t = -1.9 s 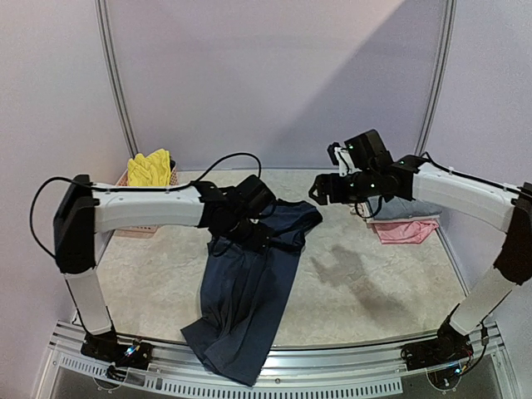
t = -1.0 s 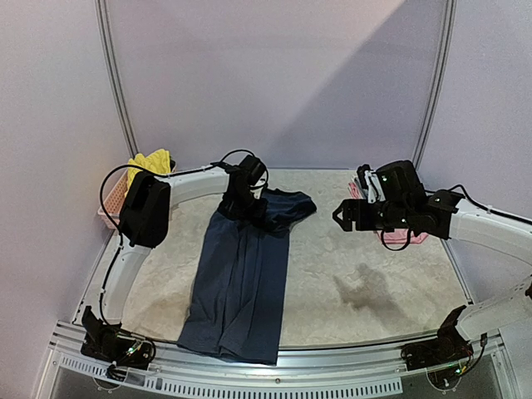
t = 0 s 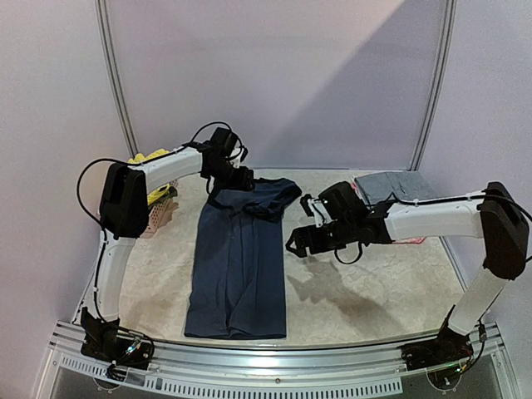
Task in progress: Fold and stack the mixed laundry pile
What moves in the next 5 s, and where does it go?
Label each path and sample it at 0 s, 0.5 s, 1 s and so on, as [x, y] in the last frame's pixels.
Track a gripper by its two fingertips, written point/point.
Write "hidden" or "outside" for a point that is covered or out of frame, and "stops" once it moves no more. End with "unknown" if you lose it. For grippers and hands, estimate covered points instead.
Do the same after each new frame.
navy blue tank top: [240, 259] [240, 259] [240, 259] [240, 259] [240, 259] [240, 259] [244, 261] [254, 269] [258, 264] [257, 246] [256, 236]
robot's left gripper: [234, 186]/[252, 187] [213, 201]/[229, 202] [189, 254]/[207, 258] [176, 292]/[194, 296] [174, 312]/[190, 315] [183, 322]/[198, 325] [199, 326]/[201, 327] [222, 339]/[222, 339] [215, 330]/[215, 330] [212, 291]/[212, 291] [205, 240]/[205, 240]
robot's right gripper: [286, 248]/[311, 243] [273, 263]/[293, 258] [272, 288]/[289, 284] [271, 320]/[287, 314] [273, 330]/[286, 325] [276, 330]/[286, 327] [285, 329]/[286, 329] [305, 344]/[305, 344] [307, 334]/[308, 334] [302, 285]/[303, 285] [304, 242]/[305, 241]

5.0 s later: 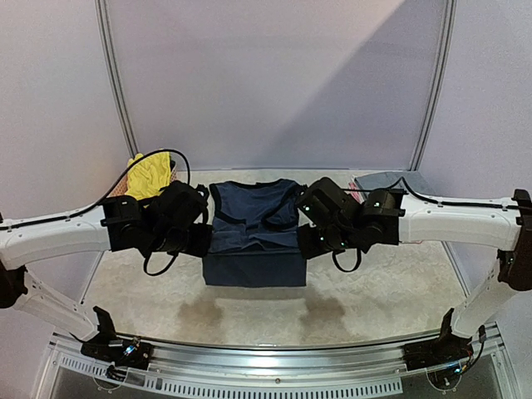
robot's left gripper: [206, 239]/[206, 239] [214, 230]/[214, 230] [218, 230]/[218, 230] [213, 228]/[222, 228] [212, 220]/[227, 224] [243, 250]/[252, 254] [239, 241]/[247, 244] [224, 227]/[235, 229] [226, 245]/[237, 248] [229, 268]/[238, 271] [224, 294]/[233, 298]
robot's right gripper: [304, 240]/[305, 239] [299, 228]/[300, 228] [297, 229]/[298, 229] [288, 224]/[299, 222] [288, 218]/[305, 215] [277, 242]/[284, 241] [273, 230]/[278, 229] [272, 212]/[277, 212] [286, 246]/[289, 246] [291, 270]/[293, 270] [292, 291]/[294, 291]

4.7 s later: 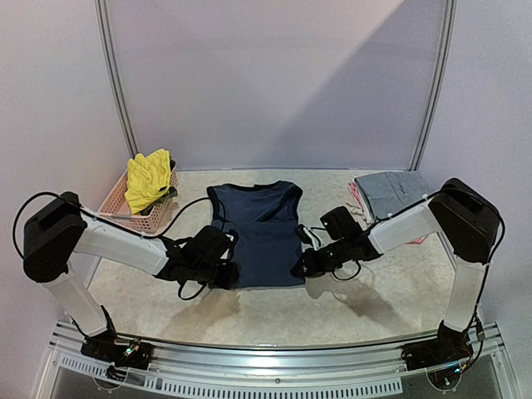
navy blue tank top: [256, 236] [254, 253] [254, 263] stops
robot's left gripper: [229, 275]/[238, 277] [211, 302]/[222, 308] [248, 271]/[259, 278] [288, 276]/[296, 282] [294, 287]/[301, 292] [290, 290]/[297, 295] [289, 294]/[294, 298] [290, 296]/[295, 299] [292, 296]/[296, 299] [294, 298]/[299, 301] [278, 266]/[288, 271]
robot's right gripper: [292, 274]/[294, 274] [300, 304]/[304, 303] [295, 209]/[311, 210] [296, 202]/[308, 204] [290, 203]/[299, 206] [292, 206]/[297, 207] [292, 207]/[293, 207] [278, 195]/[278, 196] [272, 186]/[272, 187] [266, 180]/[271, 187] [261, 174]/[267, 185]

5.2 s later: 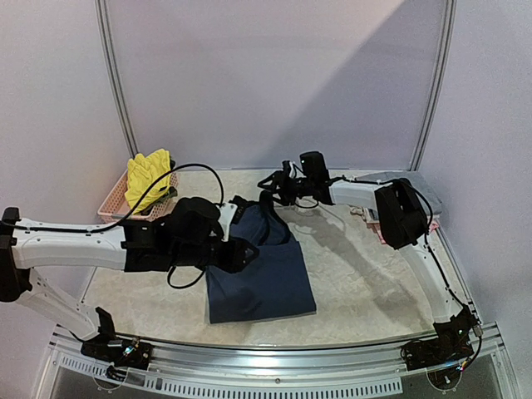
robot's left gripper: [247, 248]/[258, 252] [220, 230]/[232, 233] [185, 227]/[198, 227] [184, 226]/[194, 224] [198, 216]/[202, 215] [203, 204]/[203, 204] [230, 208]/[234, 208] [214, 189]/[234, 192] [196, 265]/[214, 273] [194, 299]/[209, 305] [196, 306]/[209, 310]
robot's right gripper: [259, 185]/[266, 195] [249, 201]/[258, 210] [250, 176]/[261, 185] [277, 226]/[292, 230] [291, 244]/[307, 246] [297, 245]/[313, 245] [299, 249]/[316, 249] [299, 254]/[317, 253] [306, 301]/[325, 294] [306, 308]/[318, 306] [302, 309]/[308, 308]

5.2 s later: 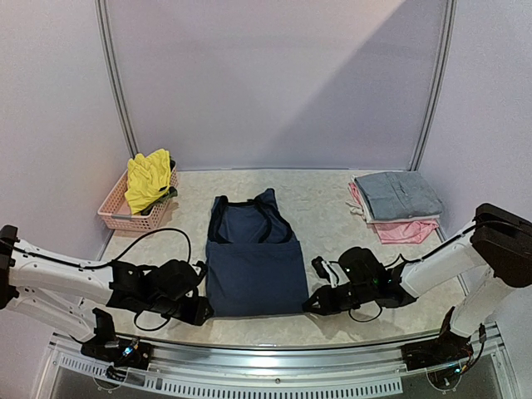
navy blue tank top: [255, 260] [255, 260] [259, 267] [265, 276] [265, 263] [263, 253] [259, 244] [257, 241] [257, 241] [255, 239] [252, 238]
robot's left gripper: [199, 310]/[213, 314] [208, 314]/[215, 316] [220, 319]/[220, 319] [231, 324]/[231, 324] [220, 292]/[220, 292] [214, 258]/[214, 258] [203, 229]/[203, 229] [204, 217]/[204, 217] [209, 221]/[209, 221] [200, 209]/[213, 212] [208, 208]/[222, 212]
robot's right gripper: [303, 309]/[306, 309] [304, 309]/[305, 309] [311, 312]/[312, 312] [328, 300]/[329, 300] [329, 250]/[330, 250] [315, 215]/[316, 215] [297, 201]/[298, 201] [292, 199]/[293, 199] [290, 203]/[291, 203] [280, 196]/[294, 195] [281, 198]/[293, 197]

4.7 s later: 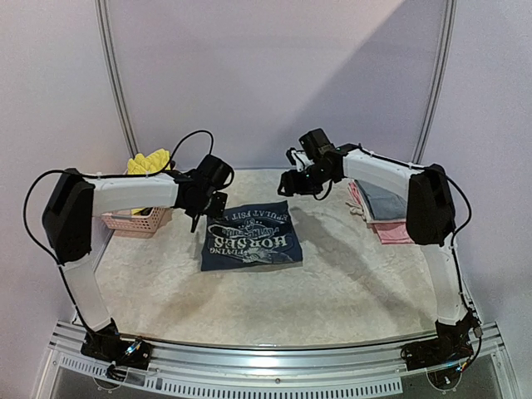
navy blue tank top: [252, 238] [252, 238] [251, 238] [245, 242] [248, 244] [246, 244] [245, 244] [244, 243] [245, 243] [245, 246] [247, 249]
robot's left gripper: [194, 200]/[217, 205] [220, 230]/[228, 232] [222, 254]/[228, 255] [218, 262]/[224, 263] [223, 228]/[234, 230] [224, 216]/[232, 218] [216, 223]/[223, 225] [207, 219]/[213, 221] [207, 216]/[218, 218] [207, 217]/[221, 221] [203, 265]/[215, 268]
robot's right gripper: [279, 192]/[297, 191] [266, 202]/[272, 202] [258, 212]/[261, 212] [262, 214]/[266, 215] [259, 203]/[268, 204] [271, 234]/[278, 234] [271, 250]/[278, 250] [275, 260]/[281, 259] [274, 256]/[283, 256] [260, 209]/[266, 210] [267, 218]/[273, 220]

